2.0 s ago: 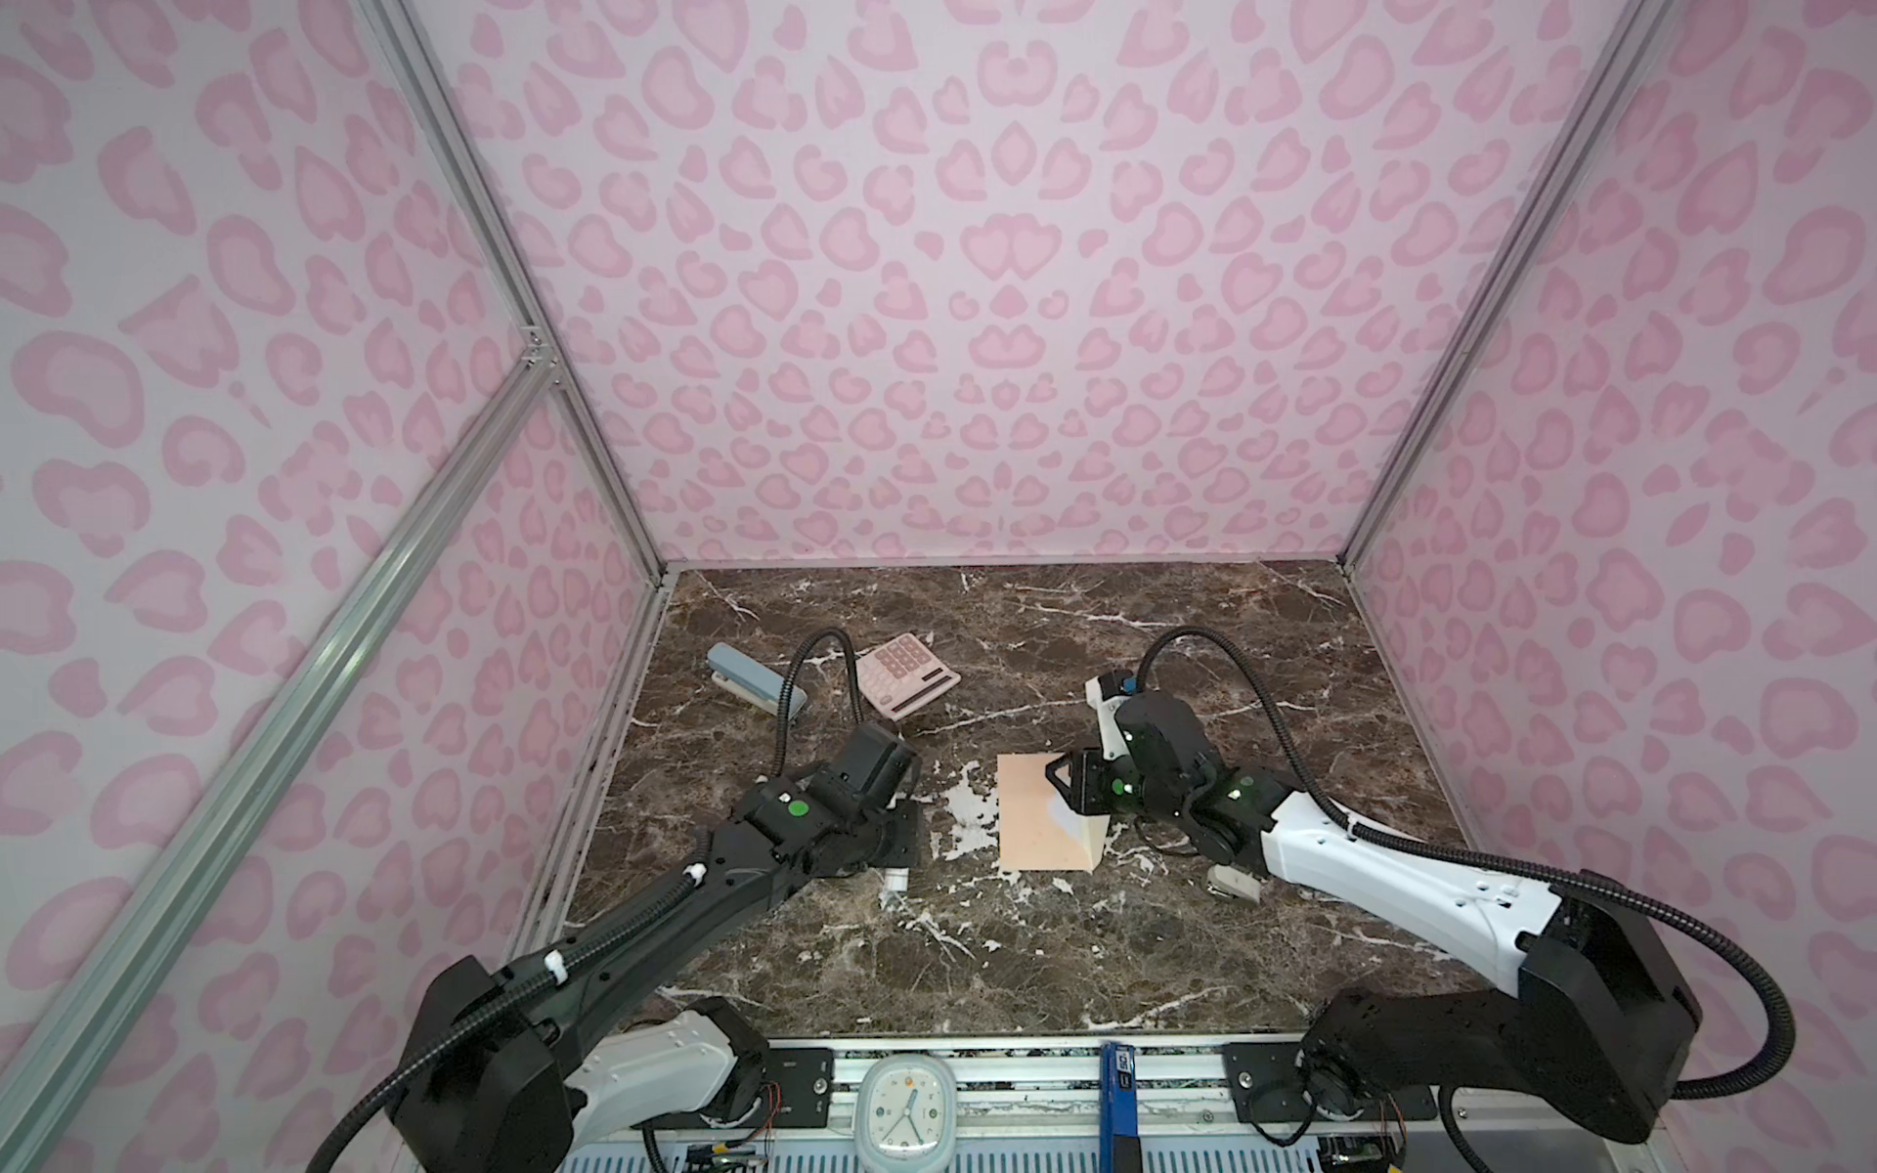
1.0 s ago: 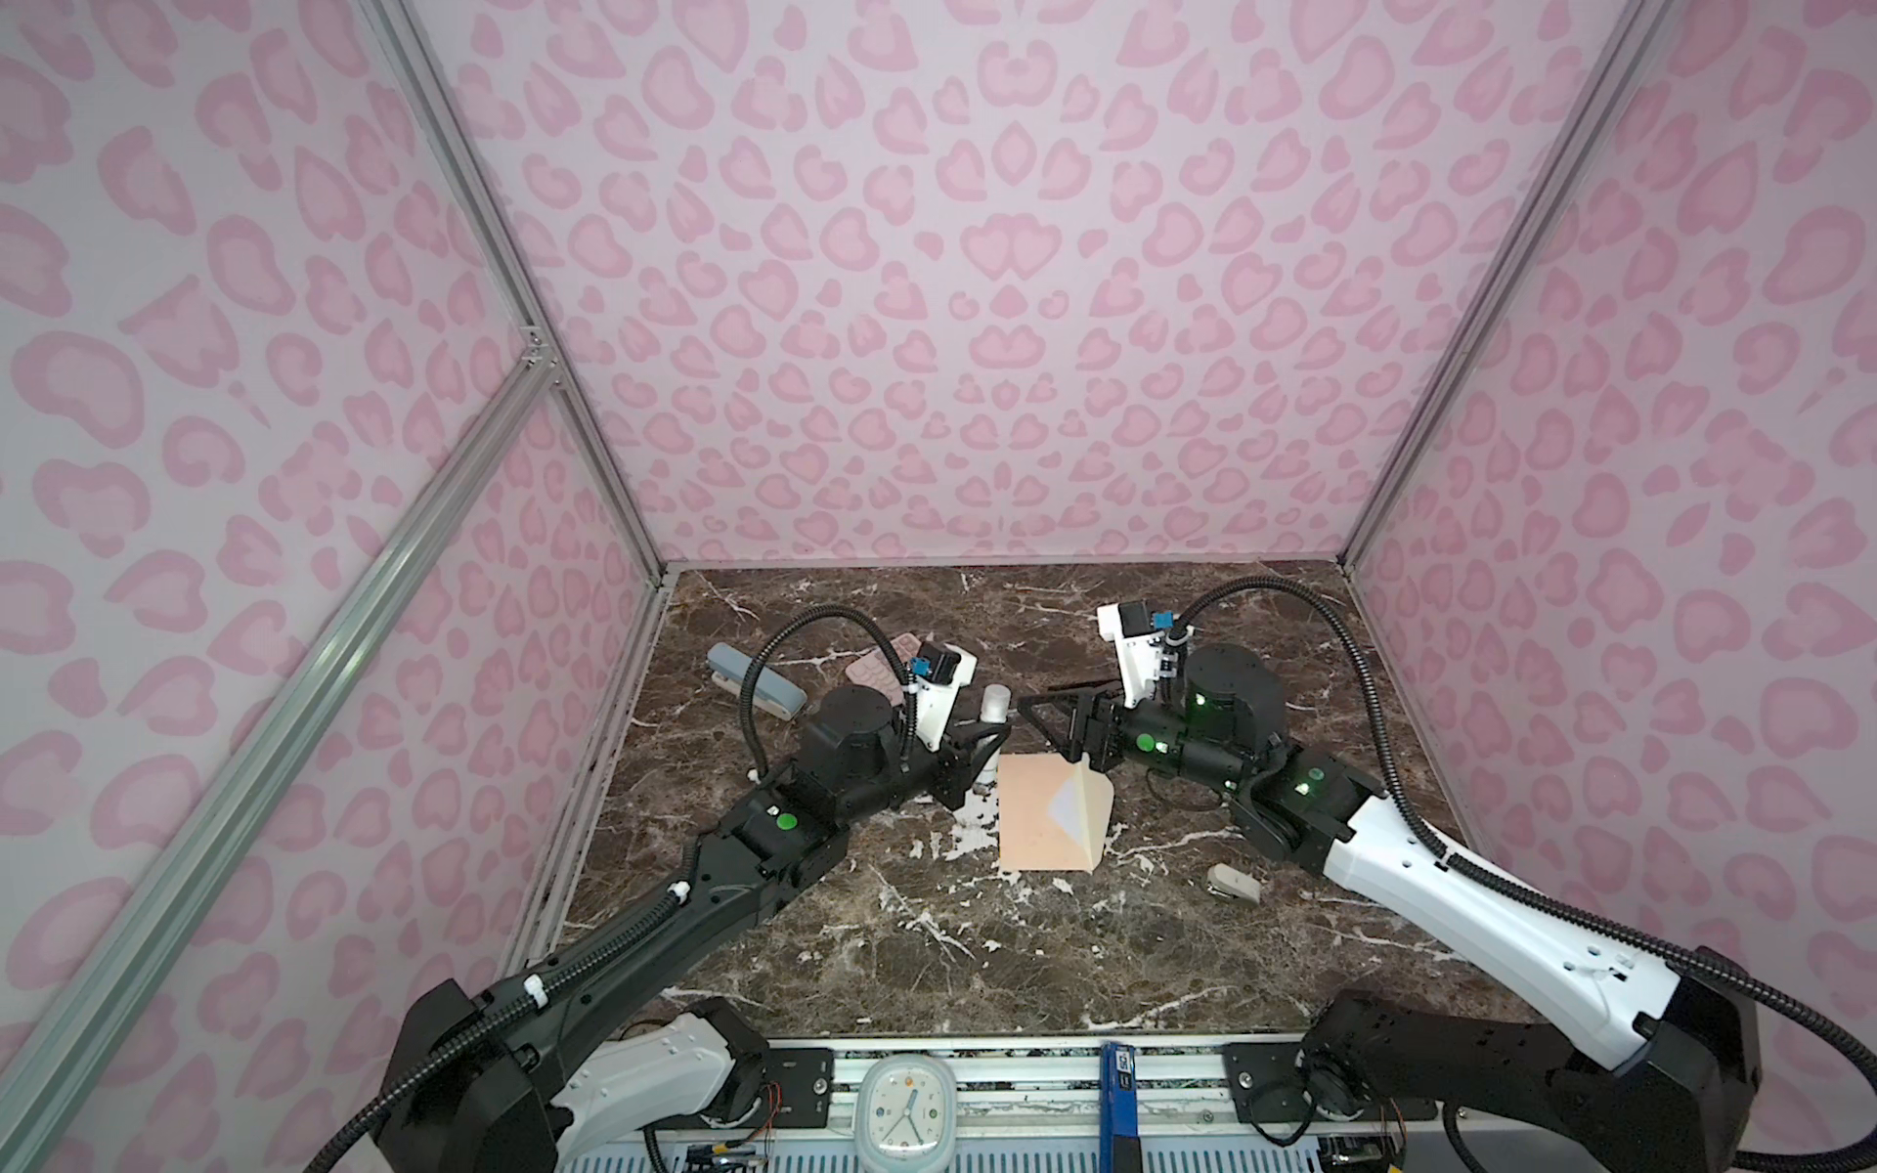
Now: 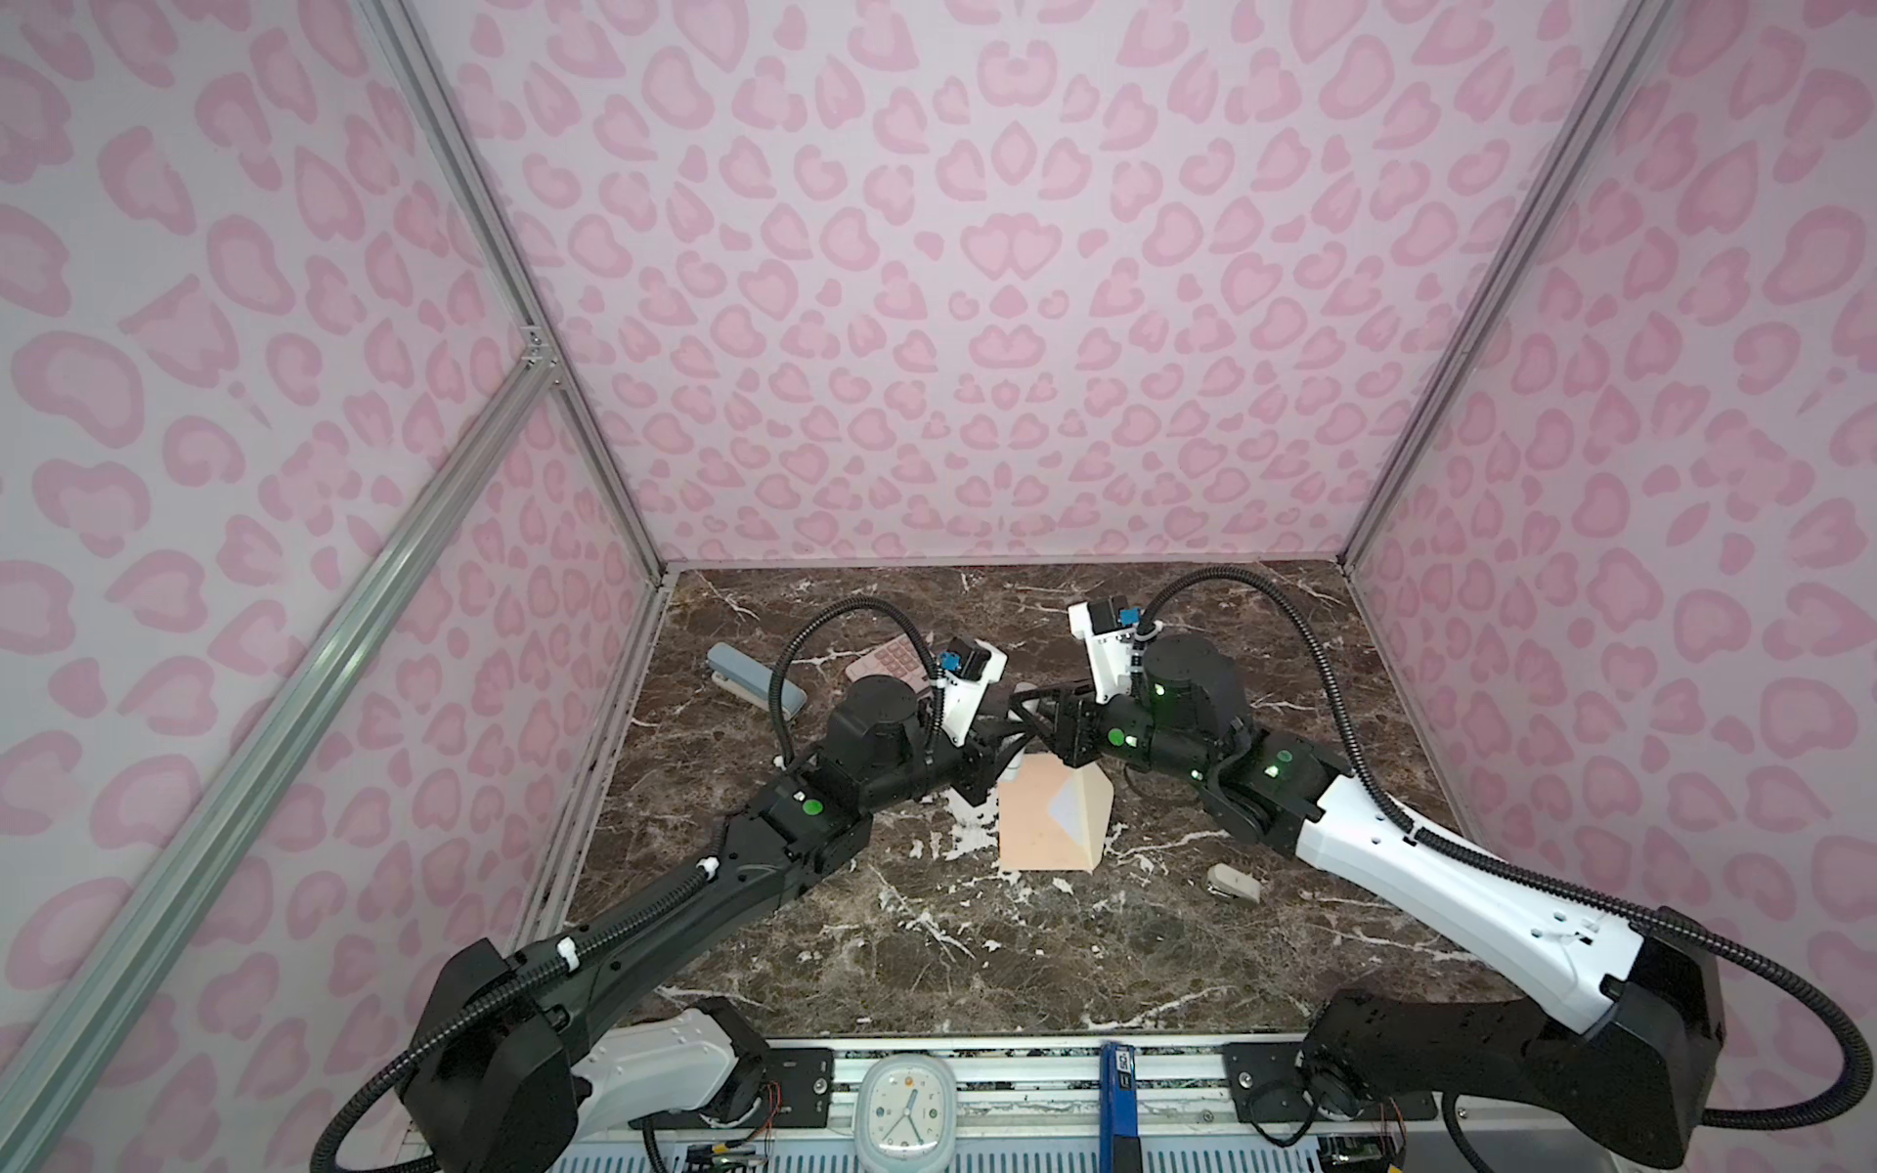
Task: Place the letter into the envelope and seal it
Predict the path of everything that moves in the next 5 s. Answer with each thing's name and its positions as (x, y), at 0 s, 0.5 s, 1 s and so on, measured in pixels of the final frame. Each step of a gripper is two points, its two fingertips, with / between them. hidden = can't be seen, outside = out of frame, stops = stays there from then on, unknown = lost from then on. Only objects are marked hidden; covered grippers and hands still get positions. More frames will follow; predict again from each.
clear glue stick cap: (1024, 701) (1026, 704) (1029, 701) (1029, 701) (1029, 701) (1024, 700) (1024, 697) (1031, 685) (1083, 652) (1127, 655) (1146, 716)
robot's right gripper: (1013, 699)/(1026, 695) (1018, 690)/(1030, 687) (1021, 694)/(1033, 690) (1019, 696)/(1031, 692) (1011, 701)/(1037, 690) (1018, 681)/(1048, 675) (1008, 685)/(1030, 681) (1016, 682)/(1026, 679) (1038, 622)/(1050, 620) (1140, 657)/(1152, 658) (1145, 707)/(1157, 710)

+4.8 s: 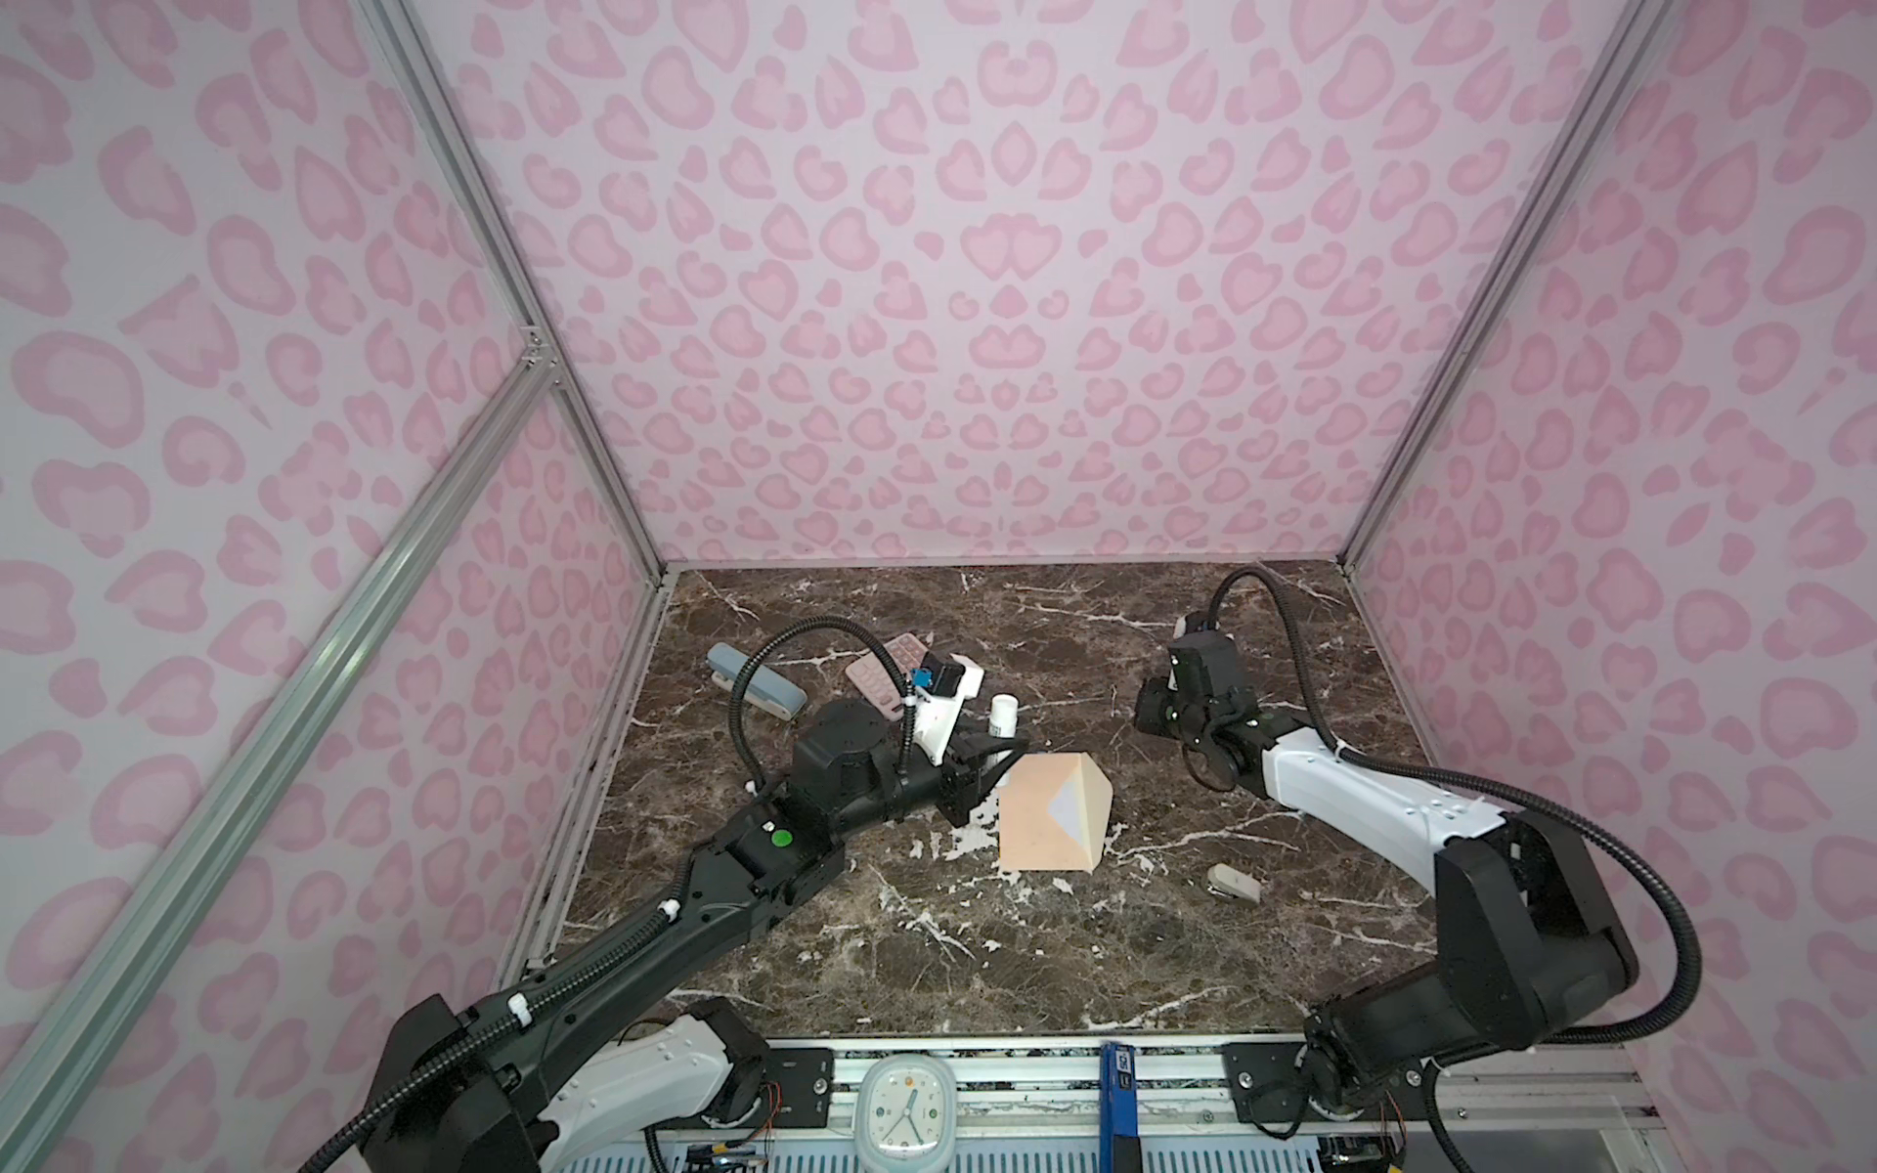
white glue stick: (1003, 727) (994, 736) (993, 738) (991, 739) (975, 715) (962, 683) (990, 682) stops
clear glue stick cap: (1147, 704) (1144, 739) (1148, 746) stops
robot's left gripper: (1012, 730)/(1027, 743) (1002, 740)/(1016, 752) (1000, 741)/(1015, 753) (997, 742)/(1012, 755) (979, 724)/(996, 736) (975, 675)/(990, 685) (1006, 675)/(1020, 685) stops
robot's right gripper: (1145, 693)/(1158, 696) (1147, 723)/(1160, 727) (1148, 739)/(1167, 744) (1140, 734)/(1173, 742) (1137, 679)/(1173, 688) (1026, 757)/(1044, 738) (982, 779)/(1005, 751) (977, 731)/(1004, 709) (981, 716)/(995, 705) stops

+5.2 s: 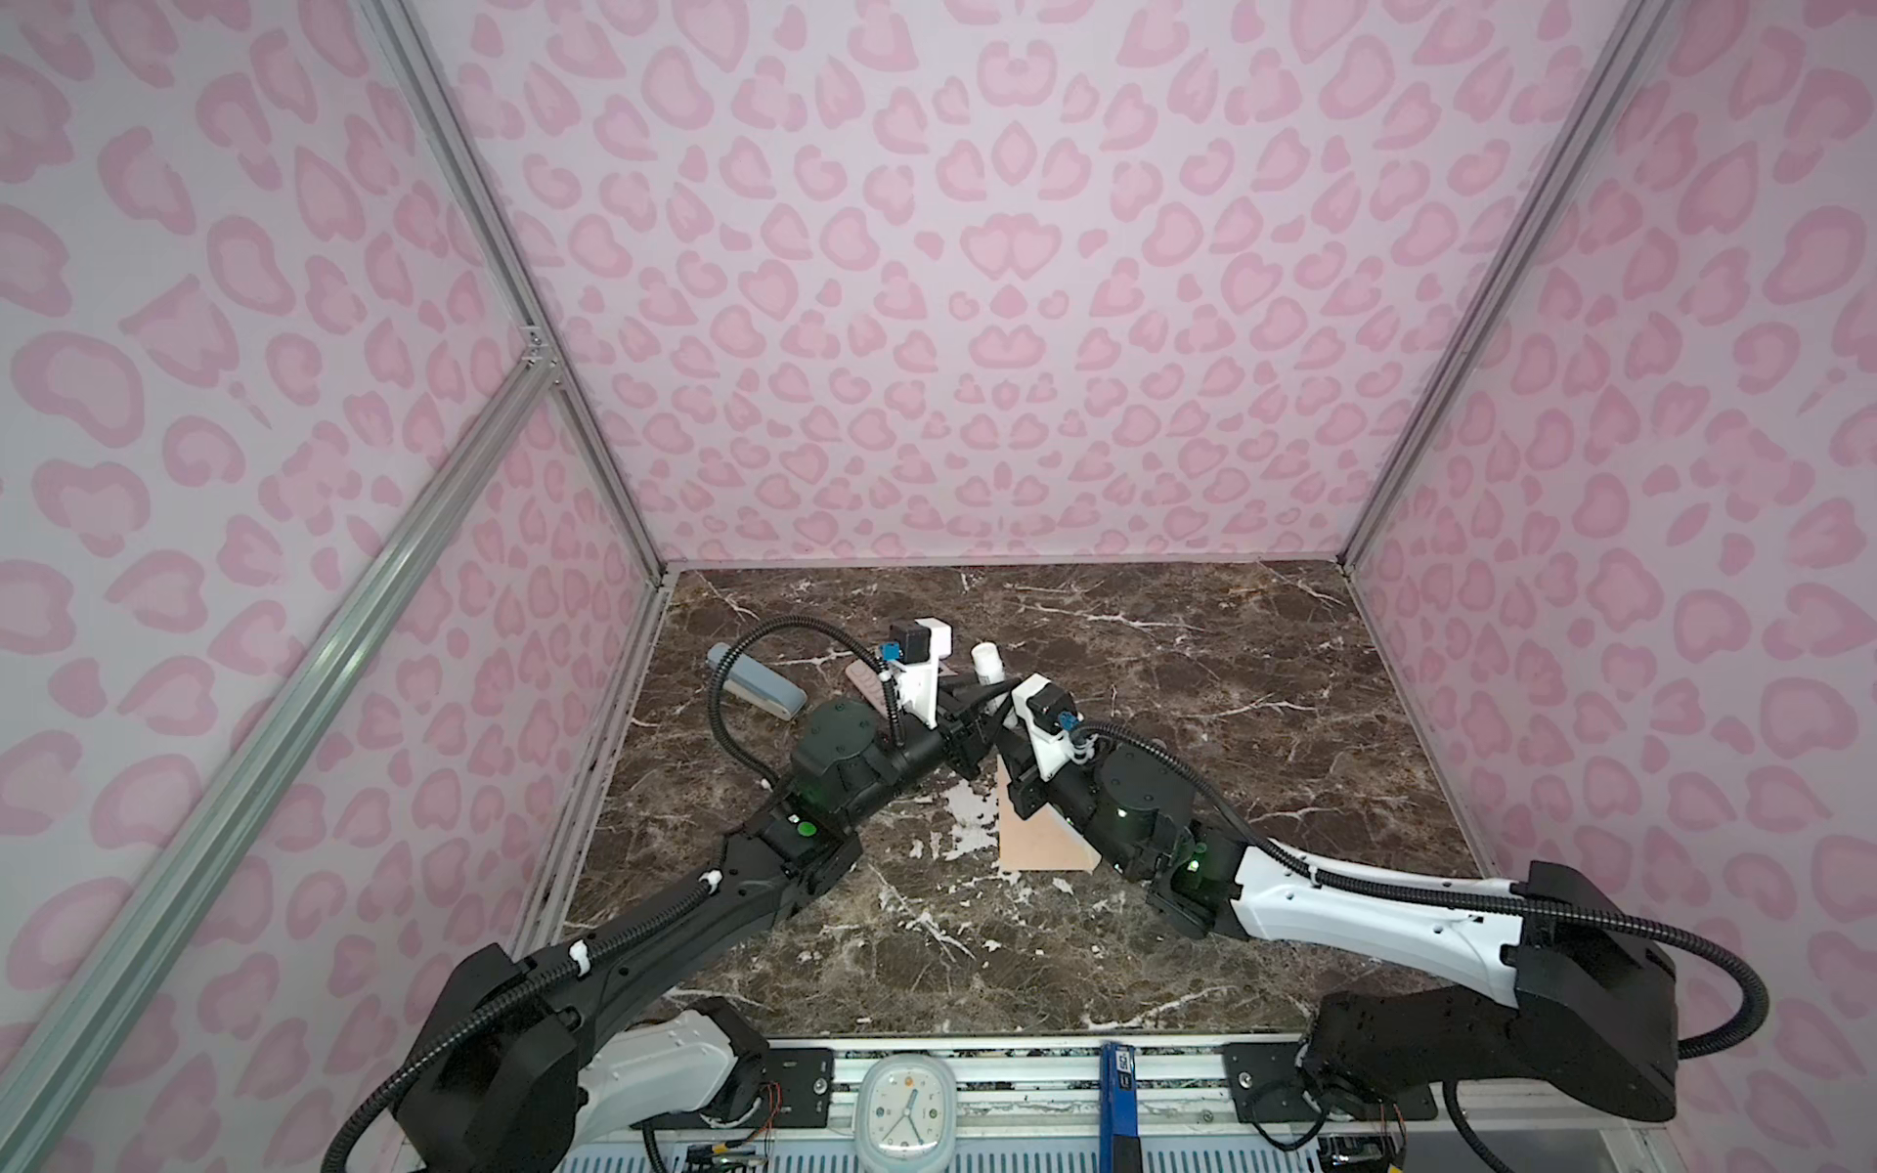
white glue stick: (994, 683) (1003, 677) (1003, 692) (965, 680) (953, 677) (953, 674) (958, 677) (971, 695) (964, 700) (940, 676) (935, 672)
robot's left gripper: (1006, 675)/(1021, 684) (1014, 666)/(1028, 677) (1023, 689)/(1031, 704) (973, 666)/(989, 678) (958, 664)/(976, 673) (960, 663)/(978, 671) (966, 662)/(983, 672) (987, 683)/(997, 698) (991, 702)/(997, 720) (943, 656)/(959, 664) (940, 659)/(957, 665)
robot's right gripper: (985, 714)/(1001, 702) (986, 711)/(1001, 698) (977, 739)/(989, 718) (959, 769)/(990, 731) (940, 728)/(974, 697) (944, 710)/(966, 692) (958, 707)/(971, 696) (967, 734)/(976, 720) (967, 762)/(976, 735) (949, 754)/(981, 717) (933, 714)/(966, 685)

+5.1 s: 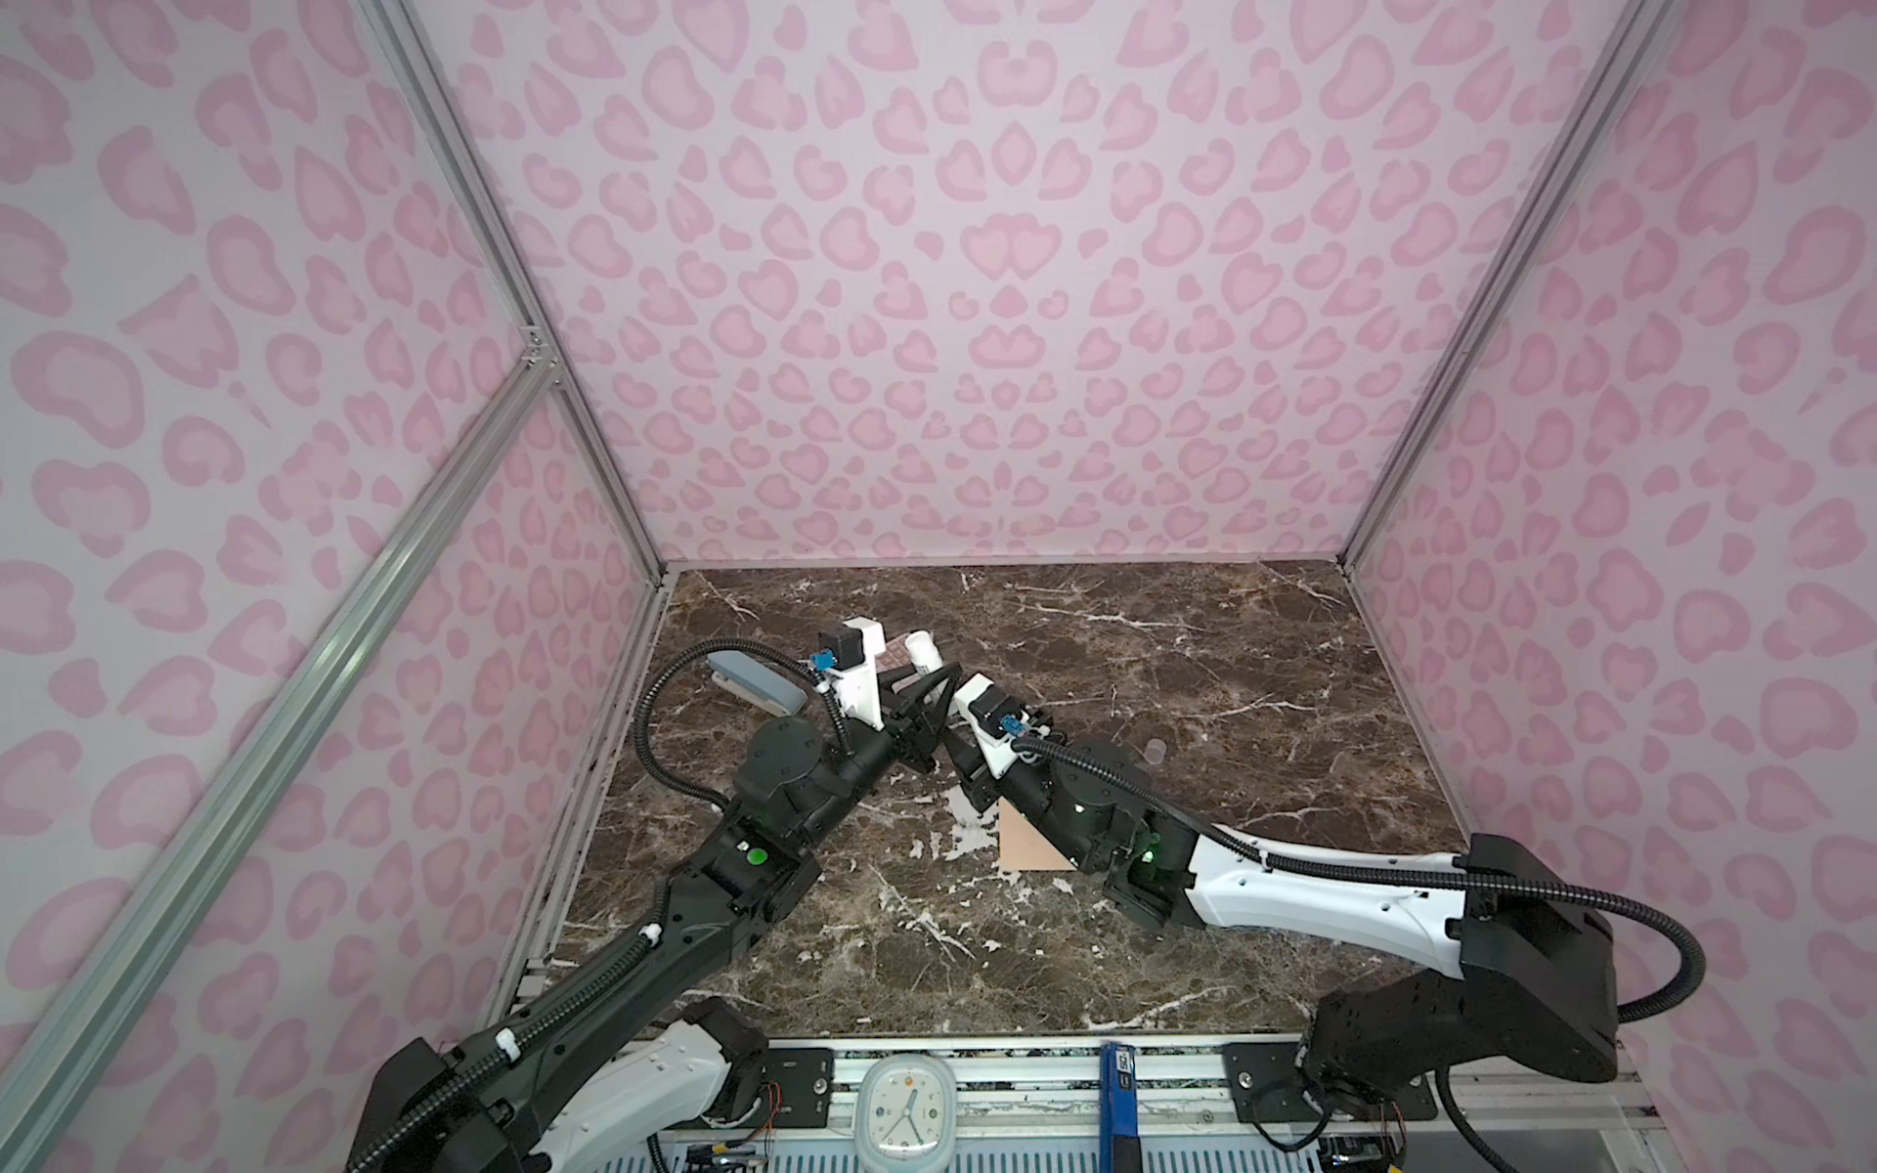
robot's left gripper: (940, 659)/(958, 665) (940, 658)/(958, 665) (947, 662)/(964, 669) (981, 686)/(991, 700) (978, 687)/(989, 701) (943, 658)/(960, 666) (941, 660)/(958, 666) (943, 660)/(960, 666) (946, 664)/(961, 672) (956, 669)/(971, 676) (961, 664)/(975, 671)
robot's right gripper: (930, 712)/(960, 686) (929, 707)/(948, 690) (938, 708)/(953, 695) (960, 732)/(968, 718) (949, 757)/(970, 719) (943, 738)/(976, 708) (924, 715)/(954, 690) (936, 700)/(946, 691) (937, 730)/(958, 707) (932, 729)/(962, 700) (940, 704)/(962, 687)

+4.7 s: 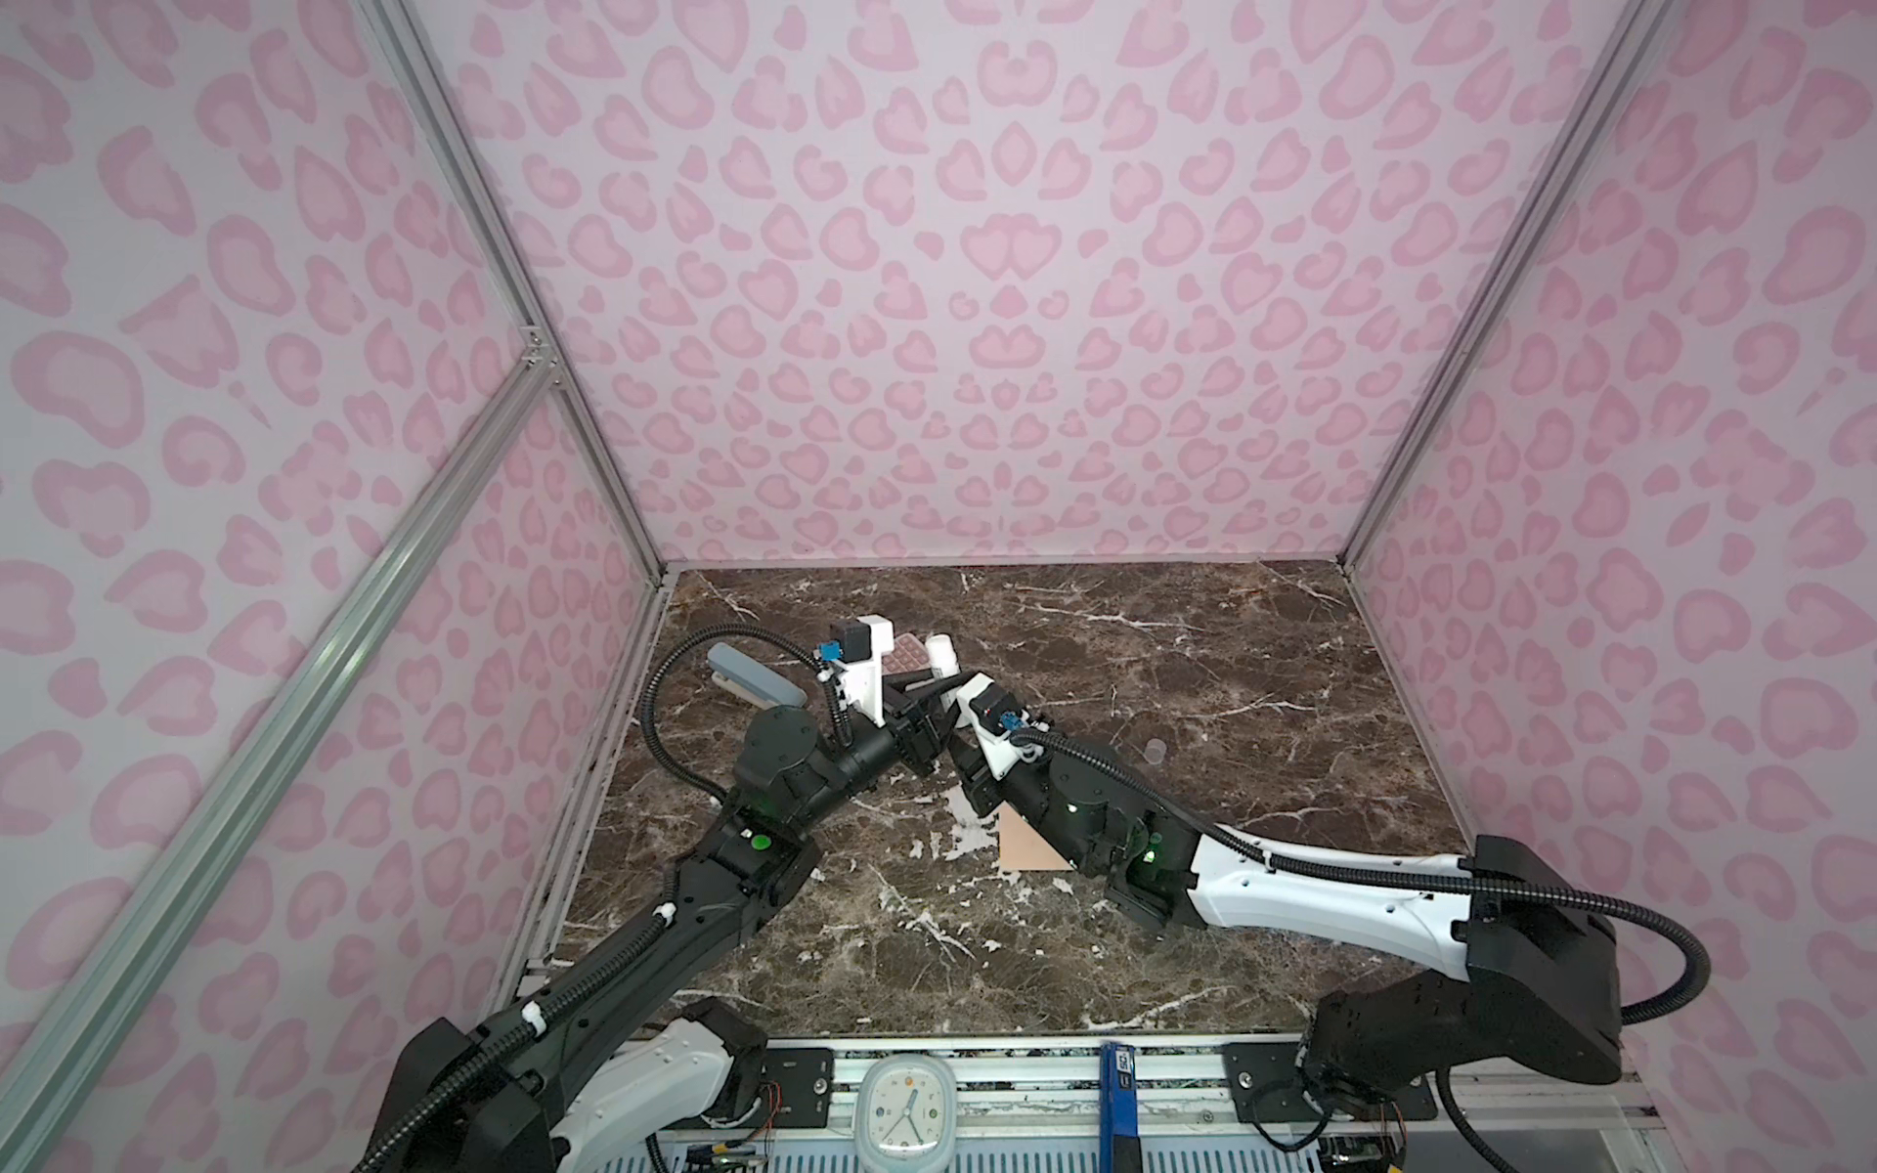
robot's left gripper: (959, 668)/(974, 675) (965, 665)/(979, 672) (969, 661)/(982, 670) (1003, 695)/(1007, 710) (987, 663)/(999, 675) (964, 657)/(981, 664) (963, 658)/(980, 665) (971, 655)/(988, 664) (998, 687)/(1007, 704) (987, 681)/(998, 696) (956, 655)/(972, 664)
robot's right gripper: (936, 716)/(966, 692) (942, 700)/(961, 685) (950, 700)/(962, 688) (973, 737)/(979, 722) (945, 754)/(974, 712) (952, 704)/(982, 679) (954, 692)/(970, 679) (953, 696)/(968, 682) (956, 735)/(965, 717) (950, 763)/(972, 720) (951, 723)/(987, 689)

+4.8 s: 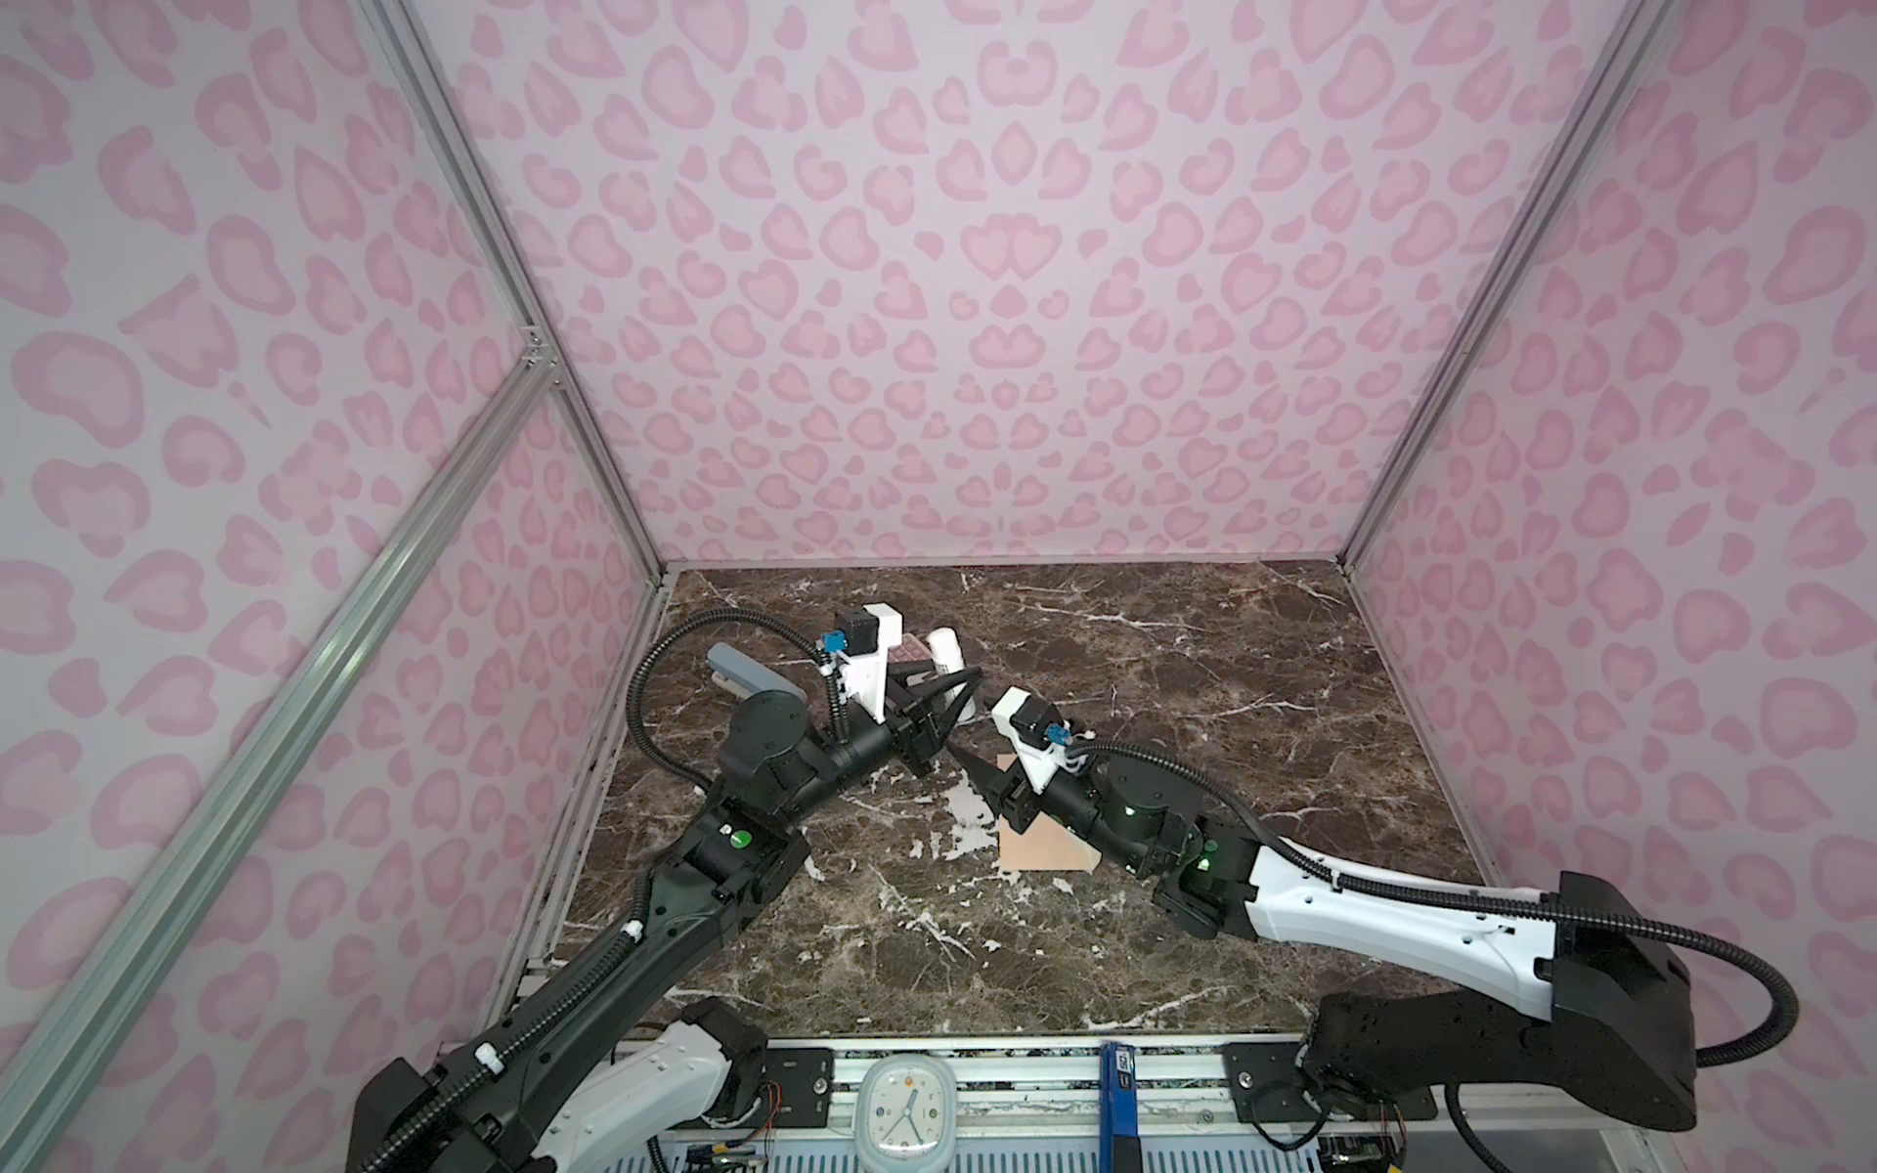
robot's right gripper: (949, 743)/(983, 703) (931, 715)/(964, 683) (952, 694)/(959, 689) (944, 729)/(968, 700) (942, 718)/(962, 696) (940, 700)/(955, 686) (963, 720)/(971, 705) (942, 752)/(970, 709) (951, 714)/(982, 683) (942, 702)/(965, 679) (960, 687)/(970, 677)

